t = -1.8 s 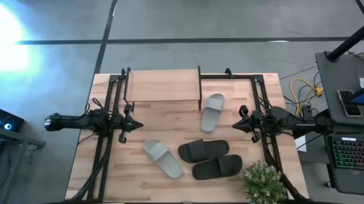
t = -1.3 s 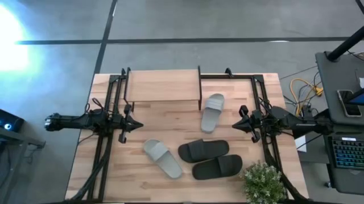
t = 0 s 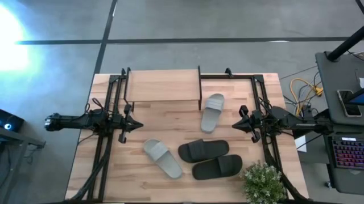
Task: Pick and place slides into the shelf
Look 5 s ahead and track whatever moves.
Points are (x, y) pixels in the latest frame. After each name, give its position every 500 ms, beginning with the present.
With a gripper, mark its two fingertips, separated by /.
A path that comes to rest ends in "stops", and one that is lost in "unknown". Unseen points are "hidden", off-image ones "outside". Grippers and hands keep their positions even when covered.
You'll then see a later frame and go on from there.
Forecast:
robot's left gripper: (144, 126)/(144, 126) (144, 126)/(144, 126) (143, 126)/(143, 126) (141, 119)/(141, 119) (138, 106)/(138, 106) (139, 106)/(139, 106) (136, 104)/(136, 104) (136, 102)/(136, 102) (137, 108)/(137, 108) (147, 117)/(147, 118) (142, 124)/(142, 126)
robot's right gripper: (232, 126)/(232, 126) (232, 125)/(232, 125) (232, 125)/(232, 125) (239, 113)/(239, 113) (246, 108)/(246, 108) (230, 90)/(230, 90) (243, 83)/(243, 83) (235, 76)/(235, 76) (224, 90)/(225, 89) (220, 111)/(224, 103) (218, 118)/(224, 111)

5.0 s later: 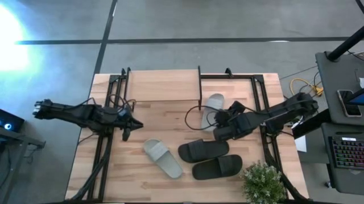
light gray slide sandal: (213, 113) (212, 113) (213, 113) (213, 113) (213, 113) (216, 114) (219, 121) (194, 114) (167, 93) (159, 83) (157, 82)
robot's left gripper: (142, 124)/(142, 126) (135, 121)/(135, 122) (136, 118)/(137, 120) (138, 119)/(139, 120) (139, 118)/(139, 119) (138, 116)/(139, 117) (139, 115)/(140, 116) (139, 115)/(139, 116) (133, 113)/(134, 114) stops
robot's right gripper: (218, 118)/(224, 111) (215, 123)/(220, 115) (214, 119)/(219, 112) (214, 114)/(218, 107) (214, 109)/(217, 102) (218, 104)/(219, 103) (222, 109)/(222, 109) (198, 102)/(198, 102) (165, 76)/(165, 76) (164, 71)/(164, 71) (158, 75)/(161, 71)

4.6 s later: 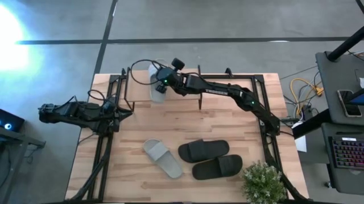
light gray slide sandal: (163, 158) (163, 158) (163, 158) (163, 158) (163, 158) (163, 158) (163, 158) (163, 158) (162, 156) (162, 154) (167, 132)
robot's left gripper: (133, 113)/(133, 114) (133, 113)/(133, 114) (133, 113)/(133, 114) (133, 113)/(133, 114) (134, 115)/(135, 117) (141, 125)/(141, 126) (138, 136)/(138, 137) (134, 146)/(134, 146) (133, 146)/(133, 146) (132, 144)/(132, 144) (134, 138)/(134, 138)
robot's right gripper: (163, 70)/(163, 70) (159, 71)/(163, 67) (159, 78)/(164, 73) (159, 79)/(164, 73) (173, 116)/(173, 108) (185, 131)/(186, 123) (182, 151)/(182, 143) (168, 159)/(167, 152) (161, 155)/(160, 148) (160, 143)/(160, 141) (161, 119)/(161, 119)

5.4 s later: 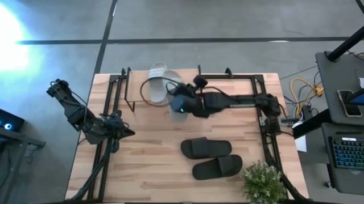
light gray slide sandal: (175, 96) (179, 77) (173, 79) (171, 81) stops
robot's left gripper: (134, 133)/(134, 133) (135, 132)/(135, 132) (134, 131)/(134, 131) (134, 129)/(134, 129) (130, 115)/(130, 115) (123, 101)/(123, 101) (136, 120)/(136, 120) (145, 115)/(145, 115) (138, 98)/(138, 98) (136, 85)/(136, 85) (137, 88)/(137, 88)
robot's right gripper: (182, 84)/(182, 84) (185, 67)/(185, 67) (175, 69)/(175, 69) (177, 75)/(180, 72) (176, 78)/(181, 74) (178, 90)/(178, 90) (182, 96)/(182, 96) (183, 100)/(183, 100) (188, 98)/(188, 98) (194, 99)/(194, 99) (196, 88)/(196, 88)

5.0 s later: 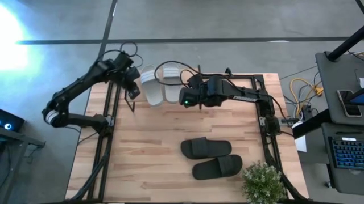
robot's left gripper: (137, 88)/(137, 88) (144, 81)/(144, 81) (138, 78)/(138, 78) (130, 82)/(130, 82) (130, 86)/(130, 86) (131, 84)/(131, 84) (139, 92)/(139, 92) (127, 99)/(127, 99) (123, 106)/(123, 106) stops
robot's right gripper: (196, 88)/(196, 88) (198, 83)/(198, 83) (199, 85)/(199, 85) (197, 73)/(197, 73) (189, 78)/(189, 78) (183, 76)/(183, 76) (210, 82)/(210, 82) (221, 113)/(222, 112) (205, 151)/(212, 149) (202, 150)/(209, 149) (194, 147)/(198, 146)

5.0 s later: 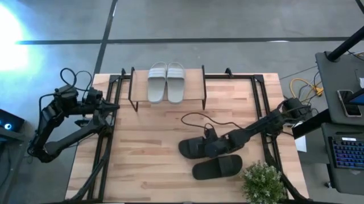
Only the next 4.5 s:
black slide sandal: (204, 147) (194, 146) (193, 146) (193, 146) (193, 146) (193, 146) (193, 146) (191, 147) stops
robot's left gripper: (122, 106)/(122, 106) (122, 105)/(122, 105) (121, 117)/(121, 117) (134, 83)/(134, 83) (158, 111)/(158, 111) (153, 140)/(153, 140) (161, 157)/(161, 157) (168, 165)/(168, 165) (168, 159)/(168, 159) (169, 156)/(169, 156)
robot's right gripper: (195, 147)/(199, 146) (192, 129)/(192, 129) (201, 132)/(201, 132) (197, 127)/(197, 127) (206, 119)/(206, 119) (205, 131)/(205, 131) (200, 138)/(200, 138) (195, 144)/(195, 144) (178, 152)/(178, 152) (191, 142)/(191, 142)

